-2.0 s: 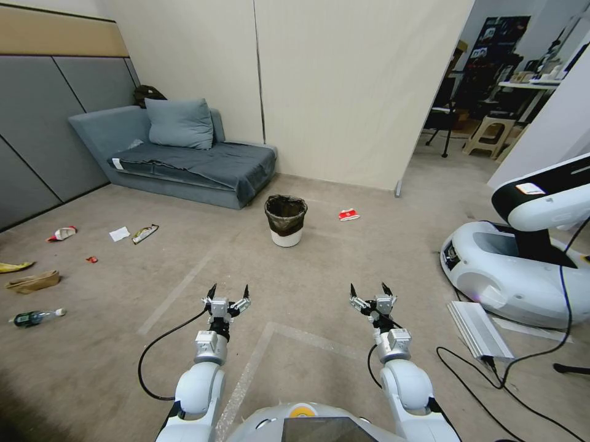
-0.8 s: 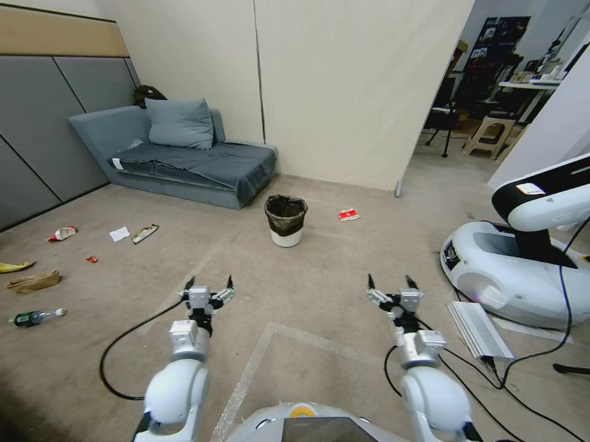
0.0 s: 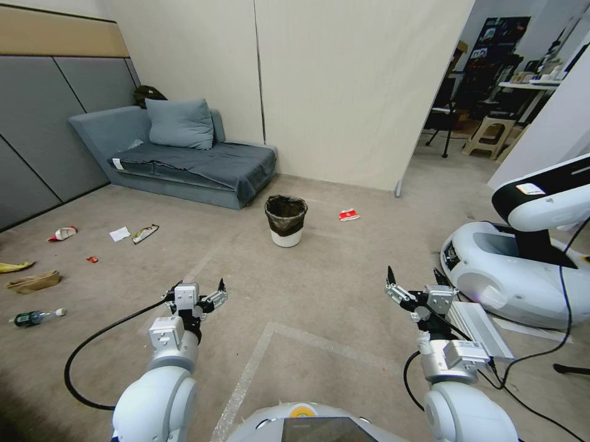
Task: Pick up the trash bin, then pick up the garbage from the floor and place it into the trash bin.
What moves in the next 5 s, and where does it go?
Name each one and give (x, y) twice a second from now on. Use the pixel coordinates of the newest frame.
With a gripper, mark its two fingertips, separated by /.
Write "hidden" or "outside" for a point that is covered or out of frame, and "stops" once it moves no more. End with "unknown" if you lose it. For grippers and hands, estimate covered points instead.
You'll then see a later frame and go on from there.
white trash bin with black liner: (286, 219) (286, 219) (287, 225) (287, 234) (287, 243) (287, 253) (287, 268) (287, 285) (287, 304) (286, 320) (286, 323)
flattened red and white paper cup: (348, 215) (348, 215) (351, 219) (354, 227) (357, 234) (360, 241) (365, 252) (370, 264) (374, 278) (378, 289) (379, 291)
robot's left gripper: (183, 283)/(222, 280) (183, 282)/(222, 280) (183, 282)/(222, 280) (183, 282)/(222, 280) (184, 282)/(223, 280) (185, 281)/(224, 279) (190, 280)/(228, 279) (193, 281)/(231, 280) stops

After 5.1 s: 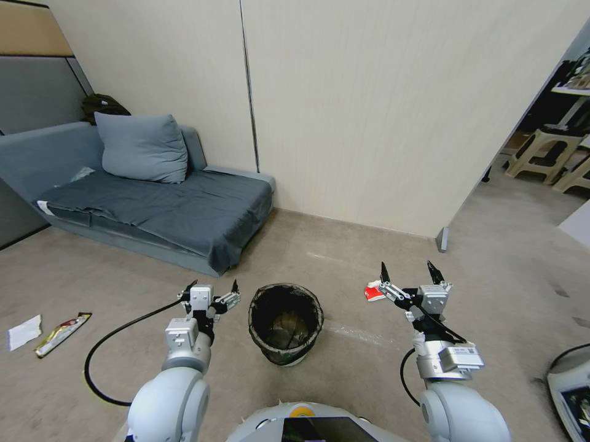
white trash bin with black liner: (286, 323) (286, 323) (286, 323) (286, 323) (286, 323) (286, 323) (286, 323) (286, 324) (284, 326) (289, 330) (293, 334)
robot's left gripper: (197, 282)/(235, 281) (223, 291)/(258, 290) (242, 303)/(274, 302) (235, 307)/(267, 307) (236, 316)/(268, 314) (239, 319)/(271, 317) (238, 322)/(269, 321) (241, 330)/(271, 328) (246, 337)/(273, 335) (258, 340)/(269, 340) (264, 341)/(265, 341)

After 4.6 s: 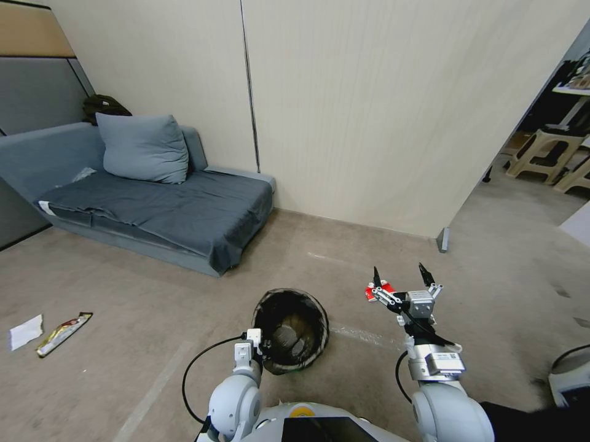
white trash bin with black liner: (290, 331) (293, 335) (295, 339) (288, 328) (282, 314) (280, 308) stops
flattened red and white paper cup: (379, 291) (379, 291) (379, 291) (379, 291) (379, 291) (379, 292) (380, 294) (381, 296) (384, 304) stops
robot's left gripper: (260, 340)/(268, 340) (264, 342)/(265, 341) (262, 339)/(263, 339) (252, 319)/(252, 319) (244, 302)/(244, 302) (242, 295)/(242, 295) stops

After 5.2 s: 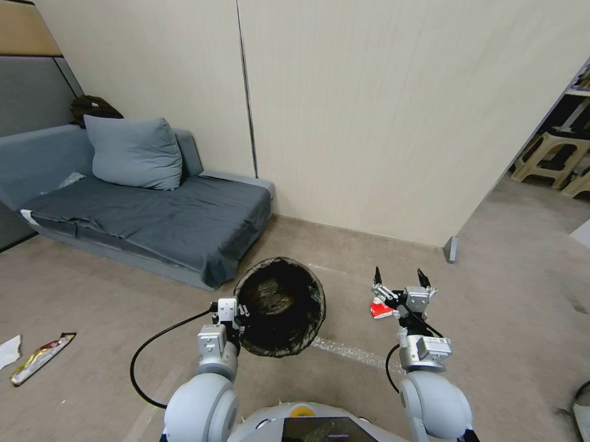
white trash bin with black liner: (280, 307) (280, 308) (279, 309) (280, 310) (281, 312) (281, 314) (283, 315) (284, 316) stops
robot's right gripper: (416, 270)/(376, 268) (405, 285)/(372, 280) (398, 292)/(368, 286) (386, 300)/(359, 294) (379, 299)/(355, 292) (380, 293)/(359, 283) (388, 298)/(366, 288) (394, 299)/(373, 288) (396, 308)/(375, 297) (393, 305)/(374, 296) (386, 303)/(374, 297)

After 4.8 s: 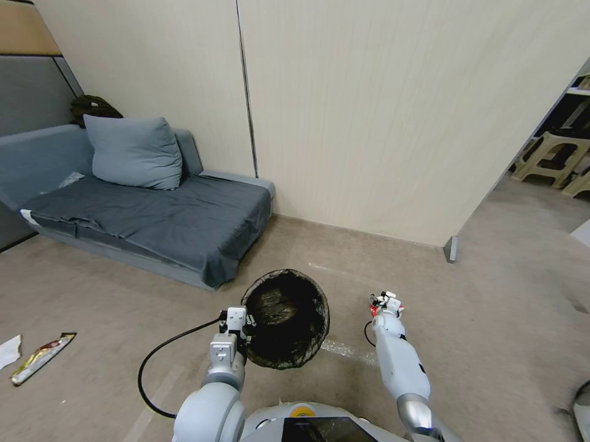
white trash bin with black liner: (286, 320) (286, 321) (286, 322) (287, 323) (288, 323) (290, 324) (294, 326) stops
flattened red and white paper cup: (385, 307) (384, 302) (383, 297) (382, 291) (384, 280) (386, 260) (360, 235) (324, 242) (305, 263) (298, 282) (292, 300)
robot's left gripper: (247, 303)/(247, 303) (246, 304)/(246, 304) (247, 306)/(247, 306) (247, 306)/(248, 306) (249, 306)/(250, 306) (251, 307)/(251, 307) (256, 309)/(256, 309) stops
robot's right gripper: (389, 303)/(373, 295) (385, 301)/(380, 300) (387, 300)/(387, 300) (387, 294)/(387, 294) (389, 289)/(389, 289) (392, 266)/(392, 266) (375, 243)/(375, 243) (335, 259)/(335, 259) (309, 291)/(309, 291) (305, 309)/(305, 309) (303, 320)/(303, 320)

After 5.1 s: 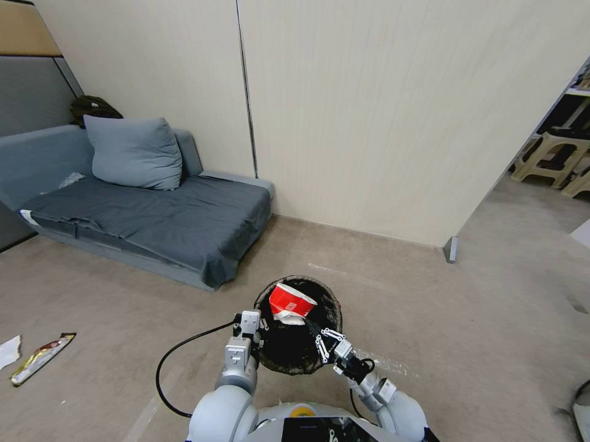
white trash bin with black liner: (298, 325) (298, 324) (297, 324) (295, 324) (292, 320) (290, 316) stops
flattened red and white paper cup: (290, 304) (293, 323) (295, 324) (293, 324) (291, 320) (291, 315) stops
robot's right gripper: (303, 320)/(303, 321) (307, 319)/(300, 327) (318, 314)/(300, 339) (329, 300)/(304, 333) (380, 275)/(342, 284) (400, 277)/(360, 281) (401, 276)/(362, 279) (401, 276)/(362, 278) (406, 275)/(366, 275) (406, 272)/(366, 272) (403, 271)/(364, 272)

